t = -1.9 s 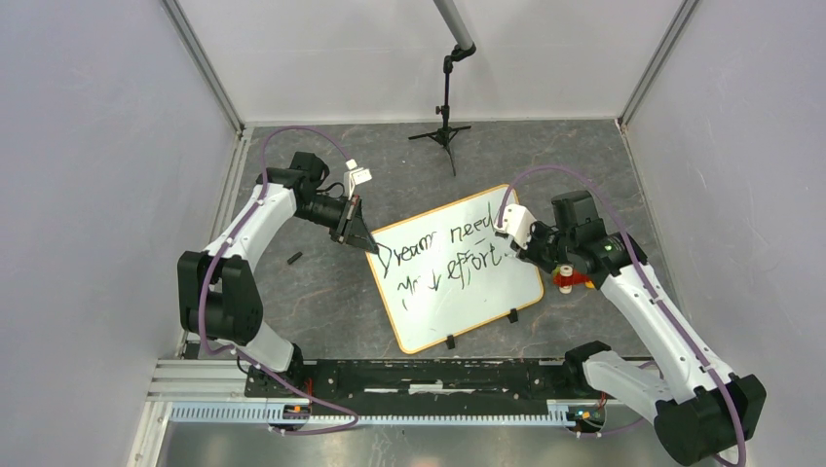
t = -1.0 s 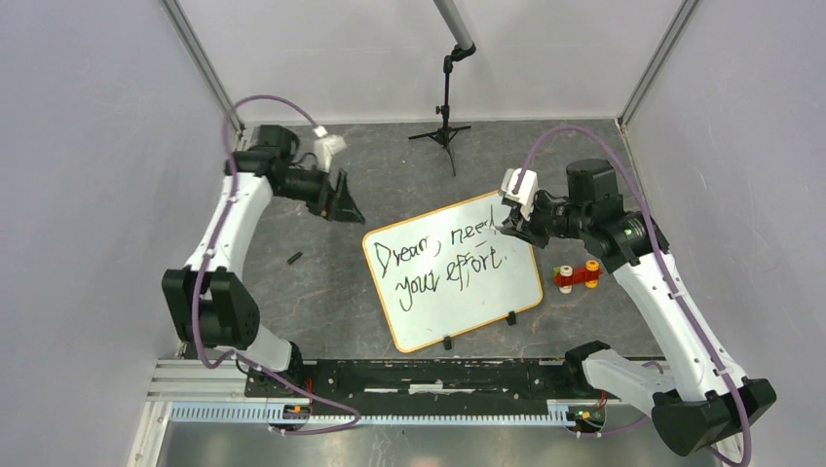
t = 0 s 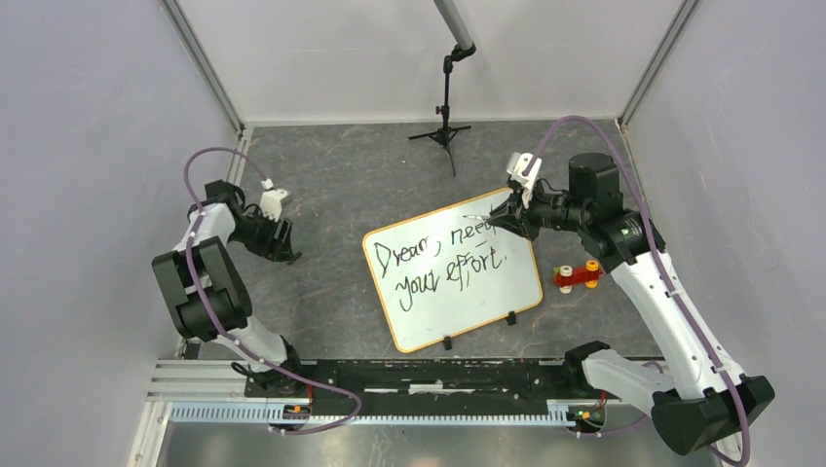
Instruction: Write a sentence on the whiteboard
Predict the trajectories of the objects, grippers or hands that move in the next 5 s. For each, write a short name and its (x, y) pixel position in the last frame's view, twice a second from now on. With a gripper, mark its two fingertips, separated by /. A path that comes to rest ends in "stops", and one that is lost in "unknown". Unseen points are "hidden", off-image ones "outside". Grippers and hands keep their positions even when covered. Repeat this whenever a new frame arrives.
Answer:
whiteboard marker: (490, 218) (488, 217) (487, 217) (478, 216) (463, 222) (458, 229) (455, 235) (455, 237) (453, 240) stops
robot's left gripper: (277, 249)/(293, 257) (283, 251)/(295, 260) (294, 259)/(294, 259) (304, 206)/(304, 206) (380, 226)/(380, 226) (412, 234)/(412, 234) (411, 234)/(411, 234) (411, 240)/(411, 240) (412, 242)/(412, 242) stops
robot's right gripper: (489, 216)/(490, 215) (488, 215)/(488, 214) (487, 216)/(487, 215) (479, 216)/(480, 215) (465, 219)/(465, 219) (460, 227)/(460, 227) (458, 234)/(458, 234) (457, 236)/(457, 236) (456, 240)/(456, 239) stops

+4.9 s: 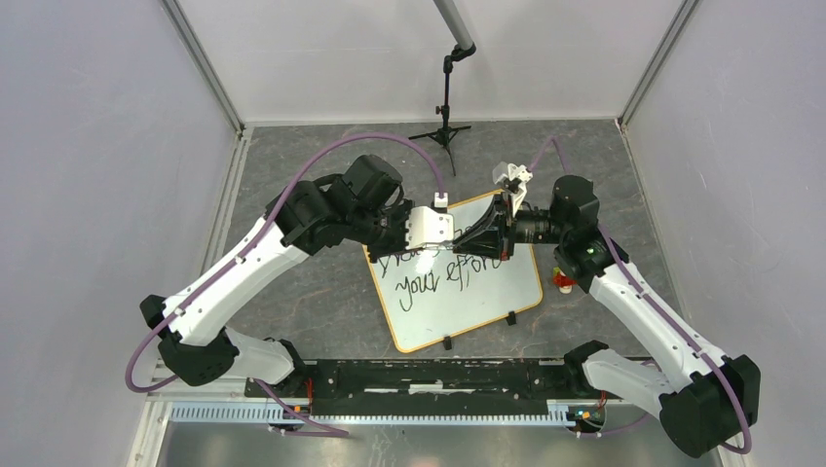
whiteboard marker: (449, 245) (449, 246) (449, 247) (448, 249) (445, 251) (442, 253) (442, 251) (443, 252) (439, 252) (430, 214) (322, 179)
small black marker cap: hidden hidden hidden hidden hidden hidden hidden hidden hidden (401, 212) (309, 198)
robot's left gripper: (411, 248)/(411, 248) (410, 248)/(410, 248) (409, 253)/(409, 253) (414, 253)/(414, 253) (421, 258)/(421, 258) (415, 237)/(416, 262) (407, 244)/(408, 266) (419, 259)/(419, 261) (420, 259)/(420, 261) (417, 247)/(417, 249) (308, 207)/(309, 207)
robot's right gripper: (453, 245)/(453, 244) (453, 245)/(453, 244) (452, 246)/(452, 246) (449, 248)/(449, 247) (443, 251)/(443, 250) (445, 250)/(445, 249) (443, 246)/(443, 246) (440, 250)/(440, 249) (440, 248)/(440, 248) (442, 248)/(442, 234) (475, 221)/(484, 191)

